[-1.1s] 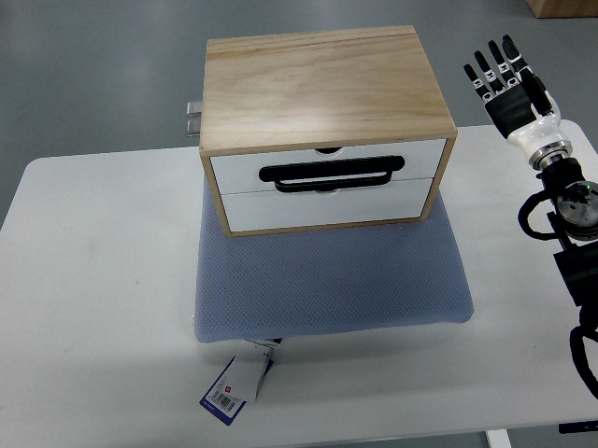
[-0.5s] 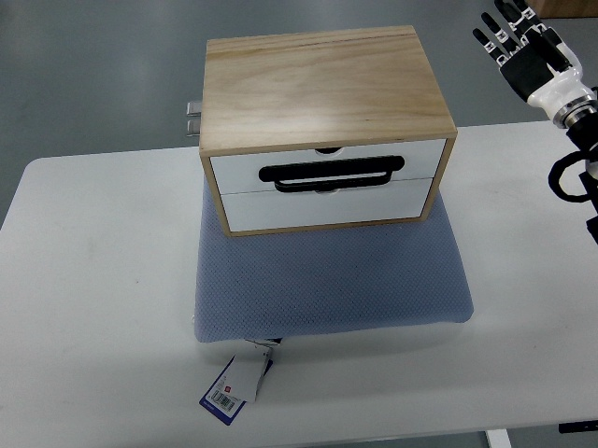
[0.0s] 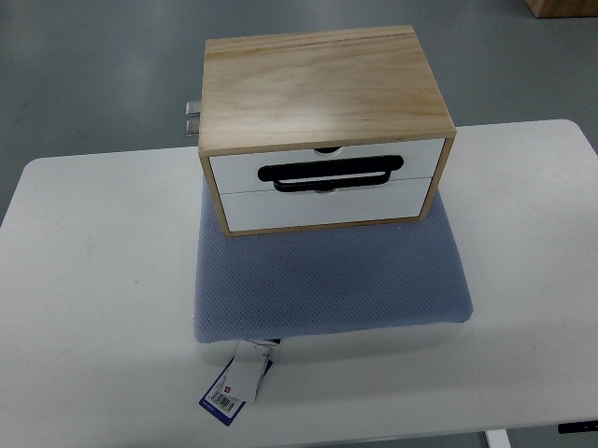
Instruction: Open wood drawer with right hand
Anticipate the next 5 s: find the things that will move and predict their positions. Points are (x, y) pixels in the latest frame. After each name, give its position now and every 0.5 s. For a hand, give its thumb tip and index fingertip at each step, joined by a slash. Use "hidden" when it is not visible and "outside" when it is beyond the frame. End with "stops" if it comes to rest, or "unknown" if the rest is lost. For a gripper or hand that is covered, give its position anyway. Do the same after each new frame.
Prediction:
white-front wooden drawer with black handle: (328, 165) (328, 165) (328, 165) (328, 165) (330, 173) (331, 181) (333, 190) (335, 199) stops
black and white robot hand: outside (364, 127)/(316, 55) (314, 196)/(266, 133) (331, 218)/(292, 159) (344, 238)/(298, 184) (357, 259)/(305, 209) (370, 280)/(311, 233) (379, 297)/(313, 249) (361, 272)/(283, 220) outside outside

